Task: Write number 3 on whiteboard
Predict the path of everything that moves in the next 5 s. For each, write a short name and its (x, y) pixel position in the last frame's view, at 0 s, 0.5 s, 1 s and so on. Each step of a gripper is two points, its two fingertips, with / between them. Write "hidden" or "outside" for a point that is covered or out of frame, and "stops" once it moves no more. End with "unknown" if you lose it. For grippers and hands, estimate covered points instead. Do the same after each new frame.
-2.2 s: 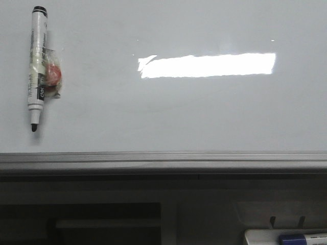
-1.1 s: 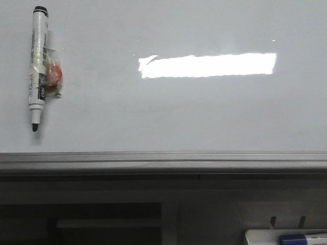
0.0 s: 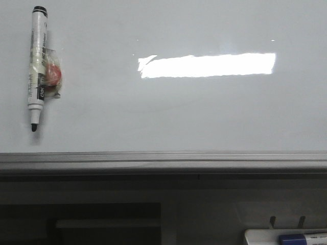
black whiteboard marker with taped red magnet: (40, 69) (40, 69) (40, 69) (40, 69) (47, 67) (70, 71) (107, 84) (131, 90) (122, 94) (114, 99) (120, 70)
left gripper: outside outside outside (35, 71)/(6, 72) (61, 96)/(31, 96) (71, 111)/(52, 102) (89, 133)/(77, 116) (99, 147)/(92, 115) (99, 158)/(92, 110) (100, 168)/(92, 104) outside
right gripper: outside outside outside outside outside outside outside (267, 77)/(270, 46) (201, 85)/(206, 60) (136, 92)/(141, 75) outside

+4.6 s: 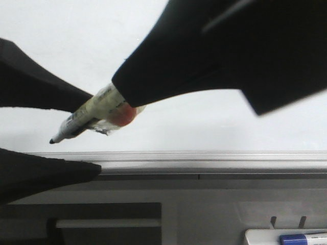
black whiteboard marker with taped red magnet: (112, 100) (122, 63) (132, 27) (155, 6) (160, 33) (164, 68) (160, 72) (152, 65) (138, 63) (122, 60) (117, 57)
left gripper: (100, 170)/(92, 103) outside outside outside outside outside outside (45, 66)/(28, 16) (80, 88)/(64, 39) (113, 107)/(99, 65) (105, 99)/(90, 76)
right gripper: (123, 94)/(128, 78) outside outside outside (166, 38)/(164, 30) (179, 56)/(177, 48) (180, 59)/(176, 50) (174, 50)/(170, 40) (158, 46)/(154, 35) (141, 41)/(137, 30) (131, 36)/(139, 23)

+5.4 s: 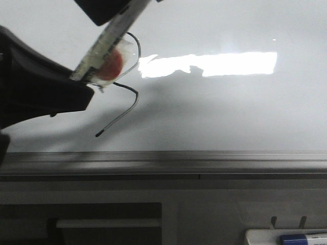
black whiteboard marker with taped red magnet: (101, 52) (50, 64) (40, 60) (36, 55) stops
left gripper: (91, 98)/(76, 83) (56, 98)/(30, 68) (50, 91)/(24, 40) (49, 80)/(23, 29) (47, 65)/(15, 16) (21, 17)/(3, 2) outside outside outside outside outside

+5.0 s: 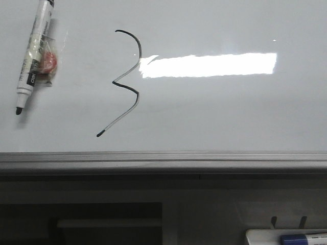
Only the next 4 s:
black whiteboard marker with taped red magnet: (36, 53) (25, 55) stops

